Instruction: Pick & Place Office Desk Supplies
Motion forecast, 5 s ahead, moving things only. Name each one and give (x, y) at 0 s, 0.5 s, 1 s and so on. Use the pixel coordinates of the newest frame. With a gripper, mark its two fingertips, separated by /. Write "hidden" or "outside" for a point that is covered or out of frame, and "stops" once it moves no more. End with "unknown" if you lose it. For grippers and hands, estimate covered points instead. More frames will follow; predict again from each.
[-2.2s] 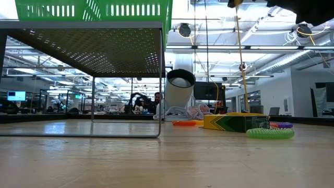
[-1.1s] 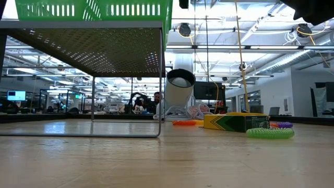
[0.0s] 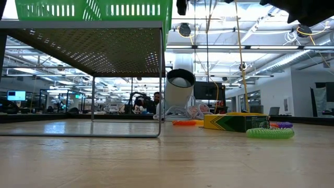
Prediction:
yellow cable: (245, 114) (245, 114) (245, 114) (245, 114) (245, 114) (245, 114) (245, 114) (245, 114) (246, 113) (246, 113) (245, 83)
robot's left gripper: outside outside outside outside outside outside outside outside (99, 0)/outside outside outside
robot's right gripper: outside outside (238, 20)/(235, 24) (238, 22)/(235, 26) (238, 22)/(235, 26) (239, 28)/(236, 32) (245, 70)/(241, 73) (259, 105)/(255, 108) (260, 118)/(257, 119) (257, 117)/(257, 117) (236, 57)/(236, 57)

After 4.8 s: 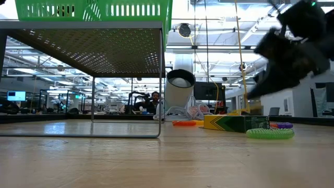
yellow cable: (245, 109) (245, 44) (234, 15) (224, 5) (221, 3) (218, 3) (212, 7) (208, 9) hidden hidden hidden
robot's right gripper: (246, 92)/(246, 92) (233, 13)/(233, 13) outside outside outside outside outside outside outside (235, 0)/(230, 6) (235, 0)/(230, 6)

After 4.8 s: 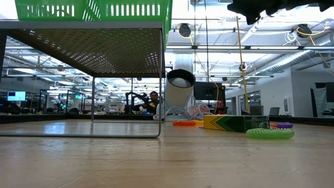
orange spiral band: (184, 123) (184, 123) (184, 123) (184, 123) (184, 123) (184, 123) (184, 123) (190, 114) (195, 67) (196, 29) (181, 28)
robot's left gripper: outside outside outside (104, 3)/outside (98, 9)/outside (102, 17)/(101, 3) (103, 19)/(102, 5) (103, 19)/(103, 5) (104, 19)/(104, 5) stops
robot's right gripper: (235, 0)/(230, 6) (235, 1)/(230, 7) (237, 11)/(232, 16) (232, 51)/(231, 54) (209, 82)/(210, 83) (184, 108)/(187, 108) (201, 130)/(202, 128) (203, 122)/(203, 122) (199, 62)/(199, 62) (194, 21)/(194, 21) (179, 27)/(179, 27)

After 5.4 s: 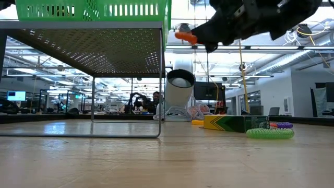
robot's left gripper: (105, 17)/(105, 2) outside outside outside outside outside outside outside outside outside (123, 15)/(125, 0)
robot's right gripper: (189, 35)/(188, 35) (203, 0)/(203, 0) outside outside outside outside outside outside (221, 16)/(219, 20) (210, 71)/(212, 71) (201, 109)/(203, 108)

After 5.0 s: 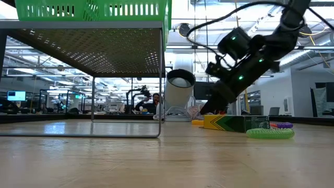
yellow spiral band: (200, 122) (200, 122) (200, 107) (198, 71) (197, 33) (198, 2) hidden hidden hidden hidden hidden
robot's left gripper: (123, 15)/(125, 0) (122, 16)/(125, 1) (123, 16)/(125, 0) (127, 15)/outside (139, 6)/outside outside outside outside outside outside outside
robot's right gripper: (201, 109)/(203, 108) (210, 128)/(211, 127) (220, 134)/(220, 133) (201, 85)/(201, 85) (200, 26)/(200, 27) outside outside outside outside outside outside

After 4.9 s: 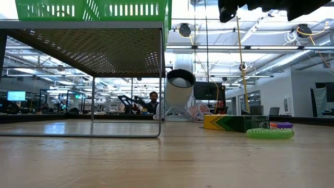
yellow spiral band: hidden (130, 9) (142, 10) hidden hidden hidden hidden hidden hidden hidden hidden
purple spiral band: (283, 125) (283, 125) (283, 125) (283, 125) (283, 125) (285, 125) (287, 125) (281, 106) (262, 59) (243, 11) hidden
robot's left gripper: outside outside (144, 3)/outside outside outside outside outside outside outside outside outside
robot's right gripper: outside outside outside (235, 15)/(227, 23) (262, 97)/(258, 98) (285, 122)/(279, 121) (295, 136)/(291, 134) (270, 119)/(270, 119) (239, 40)/(239, 40) outside outside

